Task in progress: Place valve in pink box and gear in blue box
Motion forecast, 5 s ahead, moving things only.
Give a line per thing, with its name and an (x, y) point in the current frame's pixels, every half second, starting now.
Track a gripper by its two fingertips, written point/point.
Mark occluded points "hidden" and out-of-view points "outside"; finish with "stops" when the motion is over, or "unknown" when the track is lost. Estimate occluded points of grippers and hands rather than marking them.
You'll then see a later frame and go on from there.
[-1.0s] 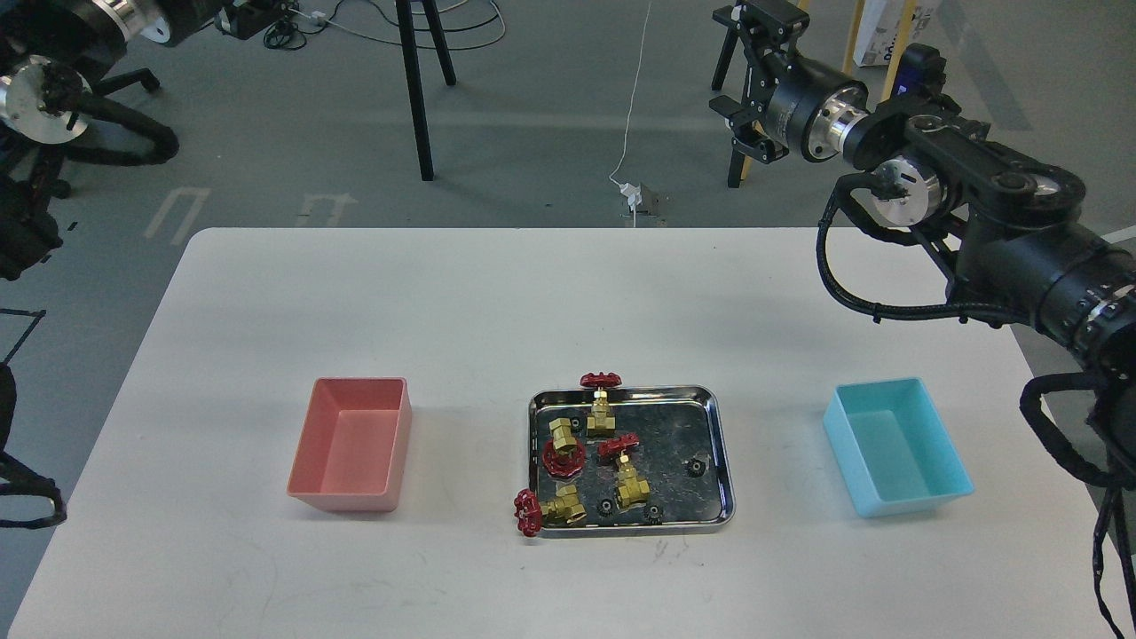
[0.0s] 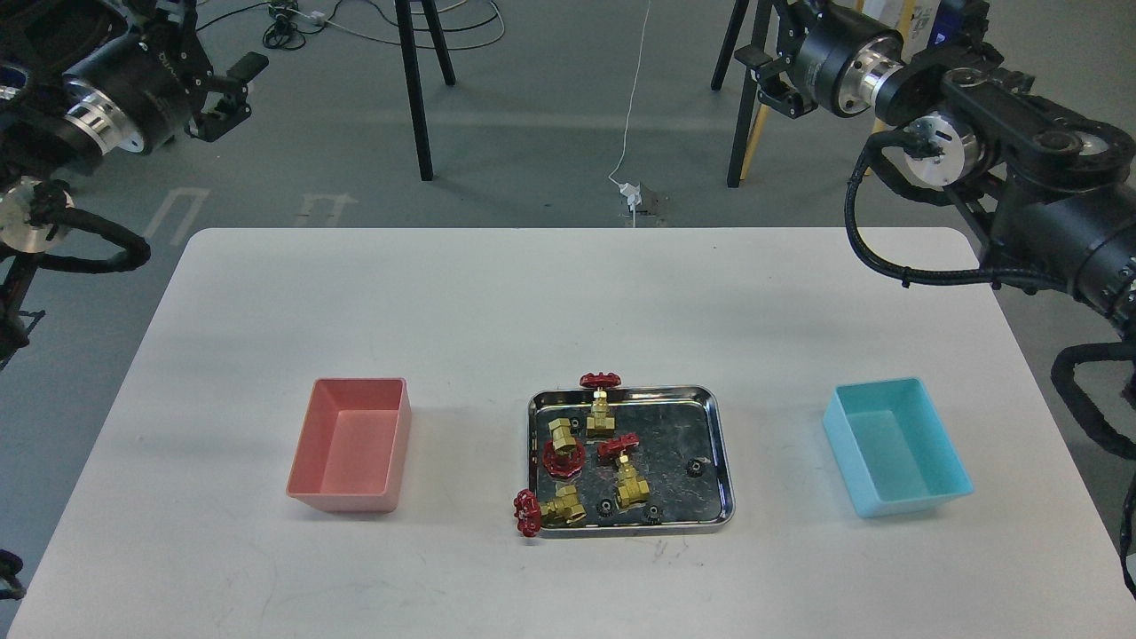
brass valve with red handwheel: (563, 449) (563, 449) (563, 449) (563, 449) (563, 449) (563, 445) (558, 426) (496, 298) (365, 394) (339, 428) (345, 447)
robot's left gripper: outside/(261, 68) (485, 171)/(451, 194) (602, 397)/(562, 356) (603, 442)/(565, 391) (589, 445)/(562, 405) (576, 434)/(563, 414) (587, 404)/(576, 390) (475, 261)/(462, 256) (343, 375)/(329, 370) (351, 399)/(305, 383) (241, 113)/(236, 165)
robot's right gripper: outside/(734, 48) outside/(741, 16) outside outside outside outside outside outside outside outside outside/(731, 60)

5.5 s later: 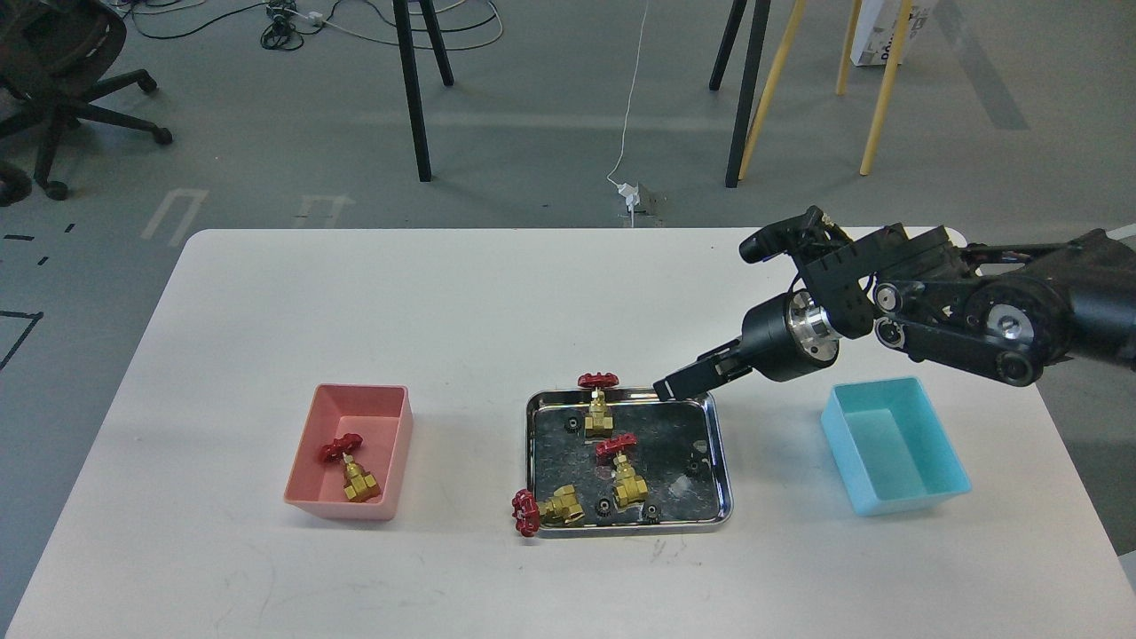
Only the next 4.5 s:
small black gear: (694, 467) (694, 467) hidden hidden hidden hidden hidden (740, 383) (867, 423) (877, 447)
robot's right gripper: (656, 387)/(704, 364) (670, 473)/(702, 422) (670, 482)/(696, 434) (669, 490)/(692, 445) (673, 496)/(690, 457) (680, 489)/(691, 465) (683, 478)/(688, 466) (729, 376)/(737, 368) (878, 418)/(891, 412) (868, 442)/(920, 425)

